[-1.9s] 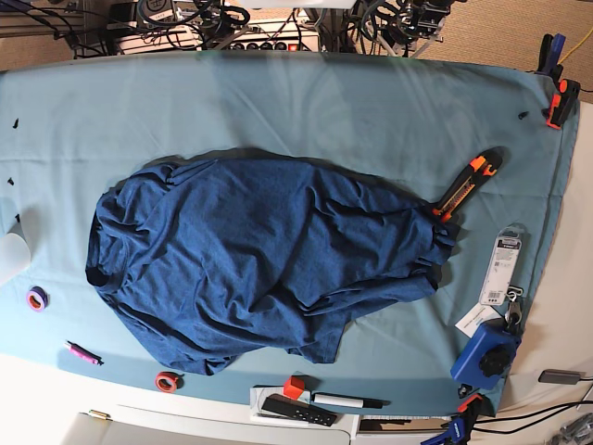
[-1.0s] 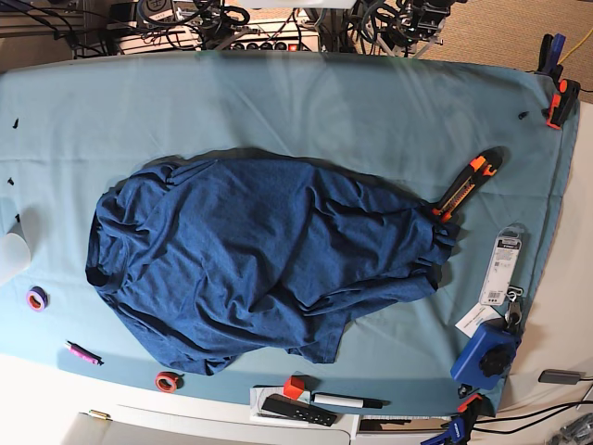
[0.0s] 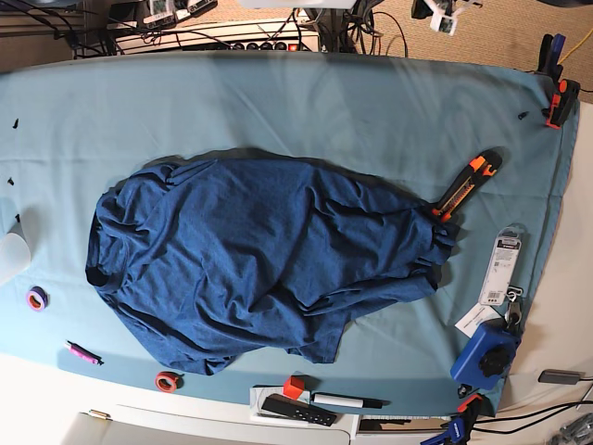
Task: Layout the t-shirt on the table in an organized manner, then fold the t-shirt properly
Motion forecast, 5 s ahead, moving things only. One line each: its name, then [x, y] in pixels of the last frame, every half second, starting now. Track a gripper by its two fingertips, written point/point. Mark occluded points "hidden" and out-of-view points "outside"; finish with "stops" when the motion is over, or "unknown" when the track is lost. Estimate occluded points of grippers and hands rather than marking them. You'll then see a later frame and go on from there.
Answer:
orange and black utility knife: [468, 185] [468, 185] [468, 185] [468, 185] [468, 185] [468, 185] [468, 185] [468, 185] [475, 190] [482, 192] [490, 190]
robot's left gripper: [420, 21]/[418, 20] [389, 14]/[388, 13] [371, 59]/[369, 58] [374, 105]/[372, 104] [399, 159]/[398, 157] [444, 204]/[443, 202] [444, 202]/[443, 201] [436, 209]/[435, 208] [456, 225]/[455, 225] [476, 224]/[475, 223] [466, 209]/[465, 208]
robot's right gripper: outside outside [165, 49]/[164, 49] [139, 93]/[139, 93] [138, 105]/[138, 105] [138, 118]/[137, 118] stops

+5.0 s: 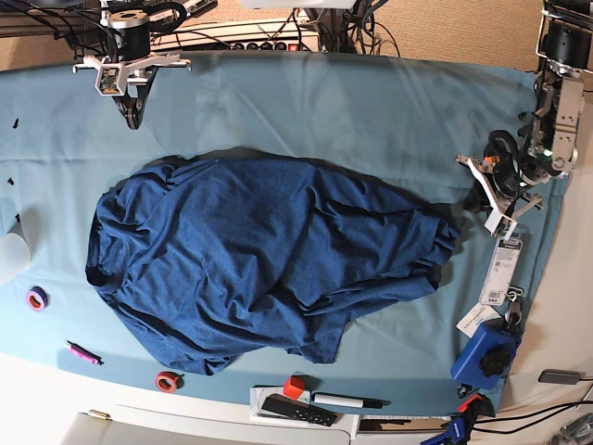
orange and black utility knife: [490, 190] [498, 190] [505, 190] [511, 190] stops
robot's left gripper: [466, 209]/[465, 208] [471, 198]/[470, 198] [488, 191]/[487, 190] [495, 196]/[494, 195] [493, 201]/[492, 201] [477, 232]/[476, 232] [421, 236]/[409, 226] [405, 242]/[392, 228] [361, 211]/[350, 195] [332, 195]/[320, 178] [341, 205]/[327, 187]
robot's right gripper: [140, 118]/[139, 118] [140, 118]/[139, 118] [140, 118]/[139, 118] [140, 117]/[139, 117] [140, 117]/[140, 117] [140, 117]/[140, 117] [167, 113]/[143, 115] [125, 124]/[102, 118] [114, 150]/[94, 140] [107, 194]/[87, 183] [116, 223]/[97, 214]

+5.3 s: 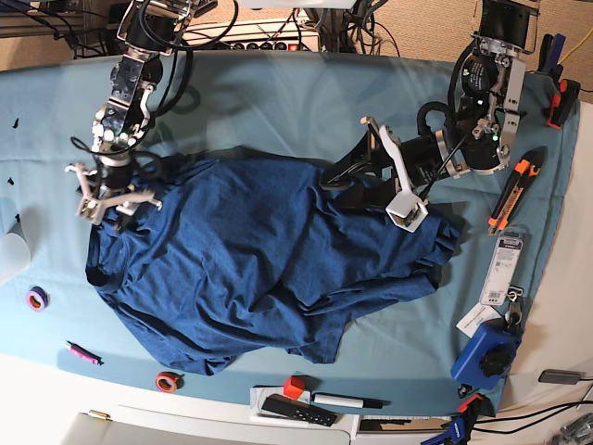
robot's right gripper: [125, 227]/[107, 219] [126, 213]/[124, 212] [107, 199]/[104, 198] [123, 188]/[108, 186] [113, 184]/[99, 181] [115, 181]/[113, 181] [99, 182]/[97, 182] [110, 171]/[97, 172] [96, 184]/[83, 182] [127, 188]/[115, 186] [126, 209]/[112, 206]

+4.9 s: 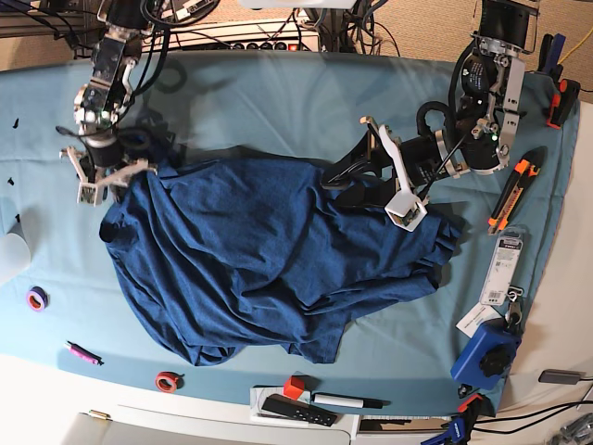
robot's left gripper: [342, 206]/[328, 189] [342, 206]/[328, 189] [342, 206]/[328, 189] [342, 206]/[329, 189] [342, 206]/[329, 189] [342, 206]/[329, 189] [343, 206]/[329, 188] [343, 206]/[329, 189] [342, 206]/[329, 189] [342, 206]/[329, 189] [360, 214]/[345, 195]
robot's right gripper: [127, 195]/[114, 193] [116, 225]/[102, 220] [117, 238]/[107, 233] [78, 255]/[78, 255] [55, 262]/[44, 257] [40, 237]/[28, 233] [81, 196]/[66, 199] [57, 147]/[43, 153] [96, 121]/[78, 140] [112, 148]/[95, 167] [100, 154]/[99, 155]

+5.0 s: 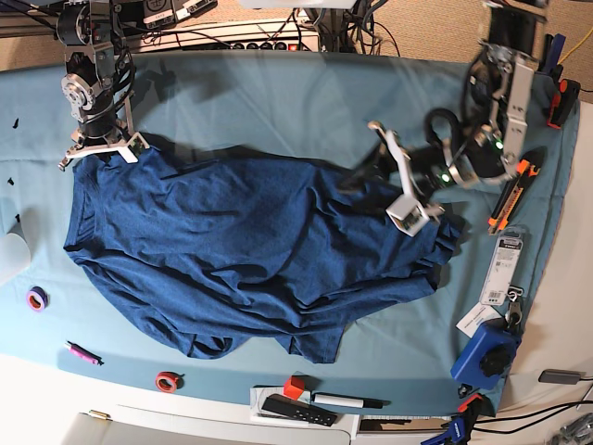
dark blue t-shirt: [245, 244] [245, 244] [245, 244] [245, 244] [245, 244] [245, 245] [245, 248] [242, 260] [250, 258] [262, 252] [265, 233]
robot's left gripper: [360, 214]/[345, 195] [447, 258]/[431, 230] [424, 245]/[421, 220] [438, 232]/[437, 207] [431, 233]/[429, 208] [435, 249]/[431, 225] [409, 232]/[409, 231] [422, 271]/[421, 270] [424, 300]/[422, 299] [490, 279]/[488, 277] [488, 216]/[486, 215]
robot's right gripper: [100, 154]/[99, 155] [103, 155]/[102, 156] [103, 156]/[103, 157] [103, 156]/[103, 157] [104, 156]/[103, 157] [103, 156]/[103, 157] [89, 171]/[89, 172] [51, 187]/[51, 187] [39, 215]/[38, 216] [38, 192]/[37, 192] [62, 168]/[61, 169]

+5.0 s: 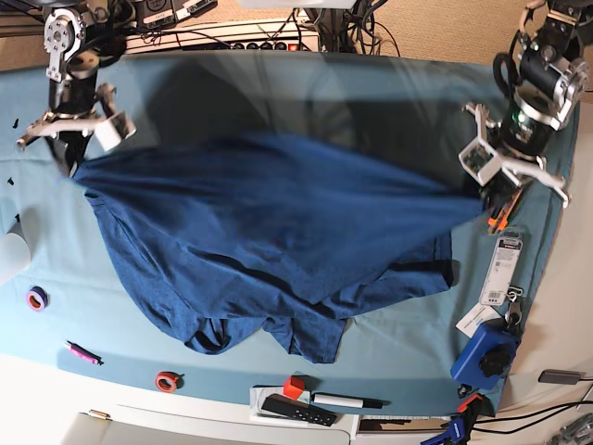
dark blue t-shirt: [265, 233] [269, 214] [270, 186] [274, 170] [264, 187] [274, 260] [286, 284] [298, 309] [331, 280] [365, 251] [391, 228]
robot's left gripper: [488, 216]/[486, 215] [461, 141]/[460, 139] [450, 83]/[449, 81] [457, 54]/[456, 52] [479, 171]/[478, 169] [510, 325]/[508, 324] [571, 398]/[569, 398] outside outside outside outside
robot's right gripper: [62, 168]/[61, 169] [82, 99]/[82, 100] [88, 43]/[88, 44] [84, 34]/[84, 35] [45, 110]/[45, 111] [3, 230]/[2, 230] outside outside [116, 306]/[114, 307] [289, 235]/[287, 236] [335, 272]/[333, 273]

